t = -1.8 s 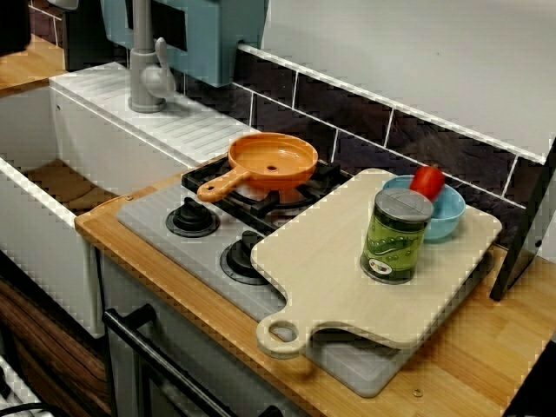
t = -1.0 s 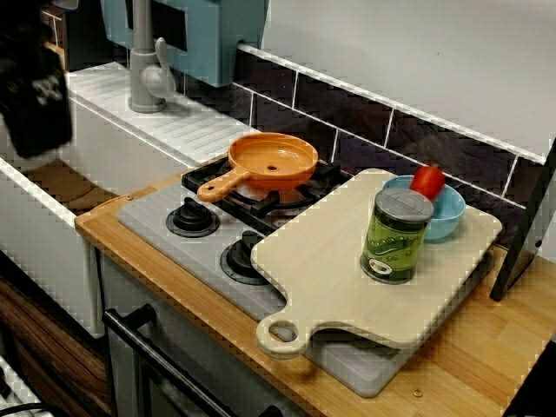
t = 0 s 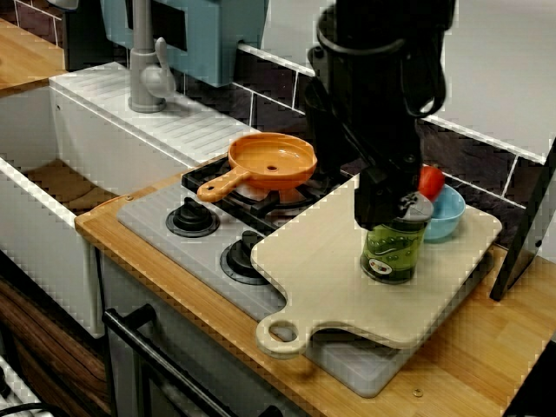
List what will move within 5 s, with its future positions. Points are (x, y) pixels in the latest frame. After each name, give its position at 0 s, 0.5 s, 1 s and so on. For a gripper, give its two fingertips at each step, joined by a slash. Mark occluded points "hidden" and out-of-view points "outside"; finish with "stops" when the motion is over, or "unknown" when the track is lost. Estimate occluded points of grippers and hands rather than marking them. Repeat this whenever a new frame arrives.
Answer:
green can of peas: (395, 236) (395, 236) (395, 236) (395, 235) (392, 229) (389, 223) (387, 217) (387, 217) (387, 215) stops
black robot gripper: (377, 223)/(332, 169) (408, 228)/(369, 172) (422, 231)/(381, 175) (434, 250)/(391, 192) (426, 251)/(384, 194) (418, 252)/(376, 196) (410, 254)/(368, 199) (396, 225)/(352, 177) (387, 209)/(342, 166) (386, 212)/(342, 169) (392, 216)/(344, 175)

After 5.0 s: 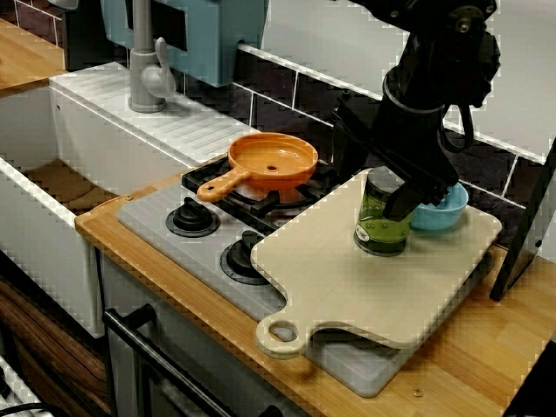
green can of peas: (387, 211) (387, 211) (387, 211) (387, 211) (387, 211) (387, 211) (386, 210) (383, 209) (373, 210) (366, 215) (358, 220)
black robot gripper: (392, 216)/(344, 175) (396, 212)/(348, 175) (394, 203)/(346, 168) (398, 188)/(348, 154) (425, 203)/(377, 161) (440, 230)/(394, 182) (430, 235)/(385, 186) (412, 232)/(368, 183) (383, 216)/(339, 168) (366, 194)/(321, 148) (349, 171)/(302, 128)

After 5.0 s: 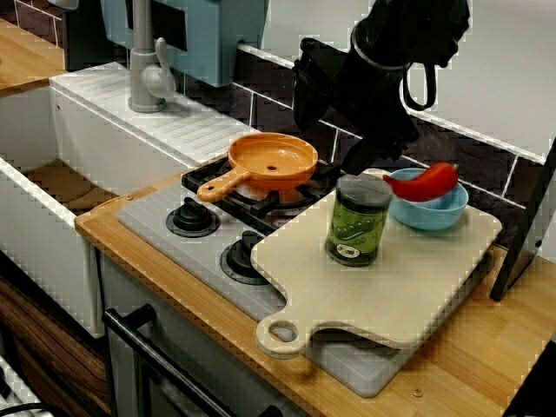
green can of peas: (358, 220) (359, 219) (359, 219) (359, 219) (363, 217) (367, 215) (362, 214) (354, 212) (351, 212) stops
black robot gripper: (349, 171)/(302, 128) (348, 168)/(300, 126) (355, 161)/(307, 122) (366, 163)/(325, 128) (376, 186)/(338, 152) (382, 206)/(345, 173) (375, 203)/(335, 172) (364, 197)/(322, 167) (344, 159)/(302, 133) (354, 151)/(319, 123) (374, 178)/(343, 147)

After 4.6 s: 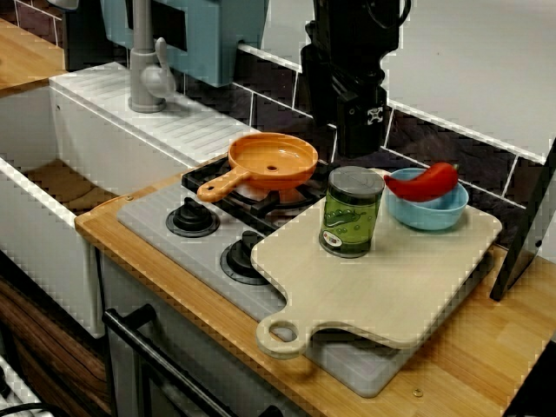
green can of peas: (351, 212) (348, 211) (346, 209) (343, 208) (335, 205) (327, 202) (332, 204) stops
black robot gripper: (360, 154)/(327, 124) (377, 184)/(347, 152) (394, 215)/(368, 181) (412, 246)/(389, 209) (403, 252)/(382, 215) (388, 252)/(369, 217) (388, 255)/(382, 214) (386, 260)/(390, 212) (383, 280)/(394, 228) (379, 287)/(392, 233) (365, 273)/(376, 223)

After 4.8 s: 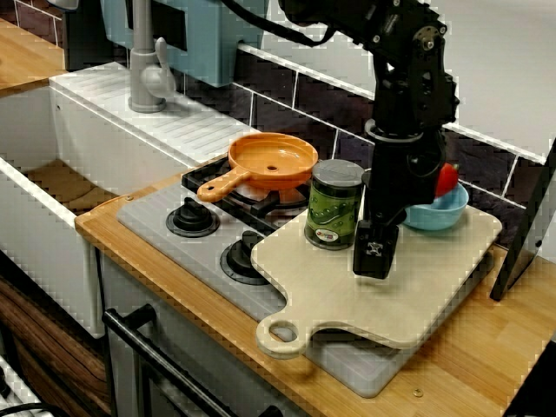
green can of peas: (334, 205) (326, 202) (317, 199) (308, 195) (306, 195) (305, 194) (302, 192) (287, 189) (237, 193) (241, 203) (242, 208)
black robot gripper: (370, 276)/(381, 224) (356, 267)/(370, 221) (342, 258)/(360, 218) (329, 249)/(350, 215) (323, 243)/(344, 211) (322, 239)/(343, 208) (317, 234)/(339, 203) (313, 229)/(336, 199) (308, 225)/(333, 196) (307, 227)/(330, 199) (304, 223)/(326, 194)

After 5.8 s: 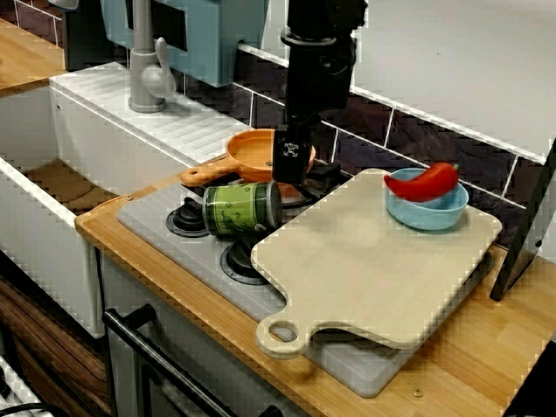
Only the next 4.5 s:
black robot gripper: (288, 182)/(304, 155) (258, 185)/(269, 154) (237, 189)/(247, 155) (231, 194)/(244, 159) (228, 197)/(243, 162) (227, 199)/(242, 165) (226, 202)/(241, 167) (226, 212)/(240, 176) (228, 223)/(242, 185) (228, 227)/(242, 189)

